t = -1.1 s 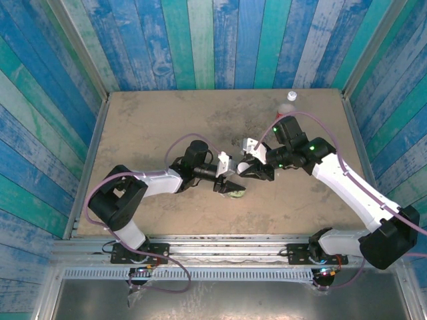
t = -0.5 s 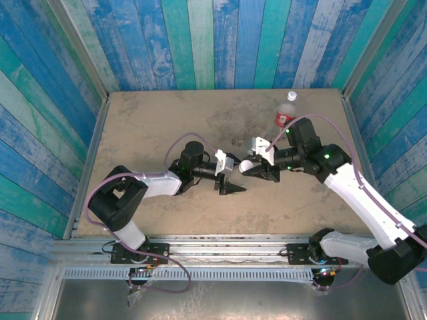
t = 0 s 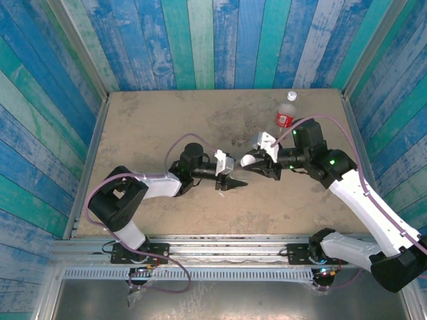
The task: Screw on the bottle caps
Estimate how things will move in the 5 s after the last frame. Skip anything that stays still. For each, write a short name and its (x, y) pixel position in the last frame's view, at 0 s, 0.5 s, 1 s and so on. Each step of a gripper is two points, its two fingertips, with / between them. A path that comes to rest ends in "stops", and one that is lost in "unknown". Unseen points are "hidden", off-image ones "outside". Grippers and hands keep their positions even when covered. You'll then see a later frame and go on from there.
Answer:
clear bottle with green label: (237, 174) (239, 158) (238, 166) (236, 178) (236, 175) (237, 163) (238, 152) (239, 162) (240, 167) (242, 163) (243, 153)
white bottle cap: (248, 161) (252, 146) (249, 154) (244, 164) (245, 161) (247, 149) (248, 139) (245, 146) (246, 150) (248, 146) (248, 136)
robot's left gripper: (248, 169)/(247, 183) (242, 148)/(248, 160) (244, 164)/(245, 177) (245, 174)/(243, 187) (245, 174)/(243, 186) (243, 154)/(247, 167) (234, 141)/(243, 151) (248, 159)/(249, 172) (251, 163)/(250, 176) (250, 157)/(250, 177) (222, 148)/(232, 167)
robot's right gripper: (244, 167)/(246, 157) (249, 146)/(257, 142) (250, 157)/(259, 142) (244, 165)/(247, 150) (242, 166)/(243, 156) (243, 148)/(248, 141) (247, 139)/(259, 136) (248, 155)/(257, 138) (242, 158)/(245, 148) (240, 154)/(244, 145) (245, 138)/(252, 131)

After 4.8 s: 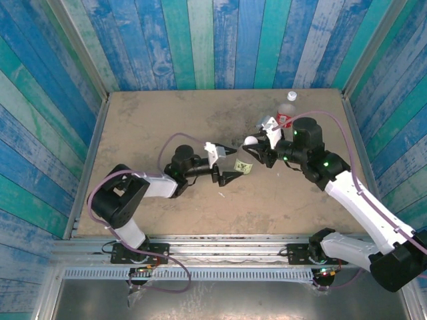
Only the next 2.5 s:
clear bottle with green label: (245, 159) (240, 143) (240, 141) stops
white bottle cap: (251, 142) (243, 127) (240, 125) stops
robot's left gripper: (237, 152)/(243, 173) (211, 149)/(224, 166) (201, 144)/(217, 158) (171, 134)/(192, 143) (141, 137)/(164, 138) (135, 145)/(156, 144)
robot's right gripper: (244, 147)/(250, 138) (238, 130)/(245, 124) (234, 126)/(244, 119) (255, 122)/(275, 112) (295, 146)/(319, 146) (292, 146)/(315, 145)

